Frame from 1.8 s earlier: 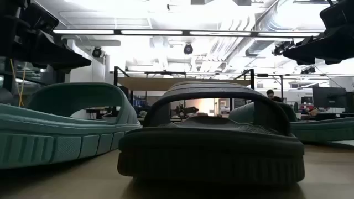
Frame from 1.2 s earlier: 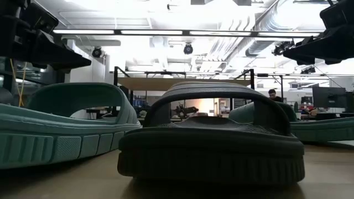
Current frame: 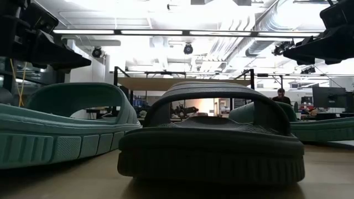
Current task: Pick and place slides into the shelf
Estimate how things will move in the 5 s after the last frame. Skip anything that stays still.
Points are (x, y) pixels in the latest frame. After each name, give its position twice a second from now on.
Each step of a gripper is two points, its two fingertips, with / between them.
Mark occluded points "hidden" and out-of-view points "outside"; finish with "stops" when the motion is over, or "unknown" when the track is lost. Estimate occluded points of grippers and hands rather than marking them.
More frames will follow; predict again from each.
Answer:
robot's left gripper: (91, 62)/(83, 59) (91, 62)/(83, 59) (91, 62)/(83, 59) (91, 60)/(83, 58) (91, 60)/(83, 58) (91, 60)/(83, 57) (90, 61)/(82, 56) (90, 61)/(83, 55) (94, 40)/(87, 31) (92, 20)/(86, 7) (92, 20)/(86, 7)
robot's right gripper: (293, 53)/(283, 55) (293, 53)/(283, 55) (293, 53)/(283, 55) (293, 53)/(283, 55) (293, 53)/(283, 55) (293, 53)/(283, 55) (292, 51)/(282, 53) (291, 46)/(282, 52) (287, 35)/(279, 43) (285, 24)/(277, 33) (284, 2)/(277, 12)

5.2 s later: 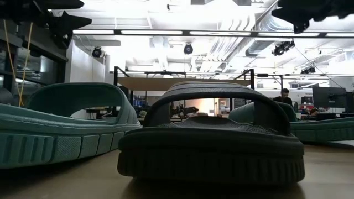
robot's left gripper: (92, 20)/(86, 6) (92, 22)/(87, 9) (94, 0)/outside outside outside outside stops
robot's right gripper: (275, 5)/(270, 13) outside (267, 8)/(264, 11) (276, 34)/(271, 36) (286, 54)/(277, 52) (283, 87)/(274, 80) (266, 93)/(259, 84) (268, 98)/(261, 89) (273, 114)/(266, 104) (256, 110)/(252, 99) (254, 109)/(250, 101)

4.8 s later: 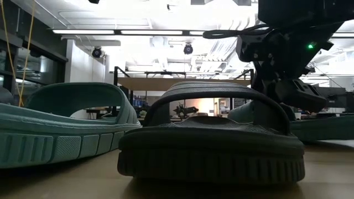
green slide sandal: (298, 123) (296, 121) (295, 119) (291, 96) (278, 73) (261, 59) (244, 46) (228, 37) (220, 41) (220, 47) (221, 53)
robot's right gripper: (253, 109)/(249, 98) (251, 106)/(250, 105) (253, 104)/(253, 103) (257, 90)/(257, 90) (248, 49)/(248, 49) (232, 19)/(232, 19) (227, 30)/(227, 30) (220, 31)/(220, 31) (211, 38)/(211, 38) (213, 44)/(213, 44) (215, 49)/(215, 49)

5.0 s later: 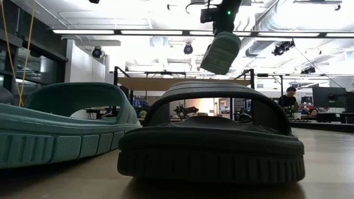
green slide sandal: (221, 53) (221, 59) (224, 63) (228, 68) (231, 72) stops
robot's right gripper: (215, 49)/(215, 49) (215, 56)/(215, 56) (215, 65)/(215, 65) (221, 68)/(221, 67) (222, 70)/(222, 68) (222, 70)/(221, 66) (217, 66)/(216, 63) (210, 62)/(209, 59) (197, 53)/(196, 51) (194, 51)/(196, 52) (189, 55)/(191, 56)

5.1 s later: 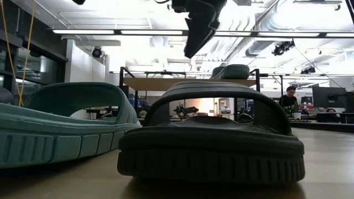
robot's left gripper: outside (91, 12)/outside (108, 52)/(99, 42) (102, 79)/(91, 66) (98, 104)/(87, 91) (96, 113)/(84, 99) (92, 110)/(79, 95) (90, 109)/(76, 94) (92, 119)/(78, 103) (96, 117)/(82, 102) (89, 110)/(89, 110)
robot's right gripper: (187, 57)/(189, 58) (184, 53)/(185, 54) (181, 40)/(181, 42) (181, 33)/(181, 36) (181, 31)/(181, 35) (181, 31)/(181, 35) (181, 31)/(181, 35) (181, 31)/(181, 35) (180, 31)/(180, 34) (180, 31)/(180, 34) (177, 28)/(177, 32)

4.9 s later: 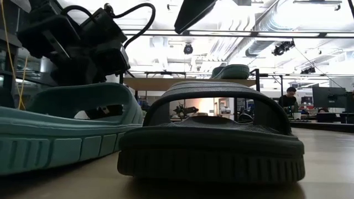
green slide sandal: (66, 129) (70, 133) (73, 128) (85, 117) (130, 72) (142, 48) (142, 47) (142, 48) (142, 49) (141, 50) (137, 47)
robot's left gripper: (90, 111)/(89, 109) (98, 100)/(98, 100) (94, 101)/(94, 101) (103, 64)/(103, 64) (109, 21)/(109, 21) (114, 7)/(113, 7) stops
robot's right gripper: (178, 29)/(178, 33) (177, 29)/(177, 32) (181, 23)/(179, 26) (179, 10)/(177, 11) outside outside (153, 2)/outside (155, 17)/(153, 3) (154, 25)/(153, 11) (146, 27)/(148, 14) (144, 23)/(144, 22)

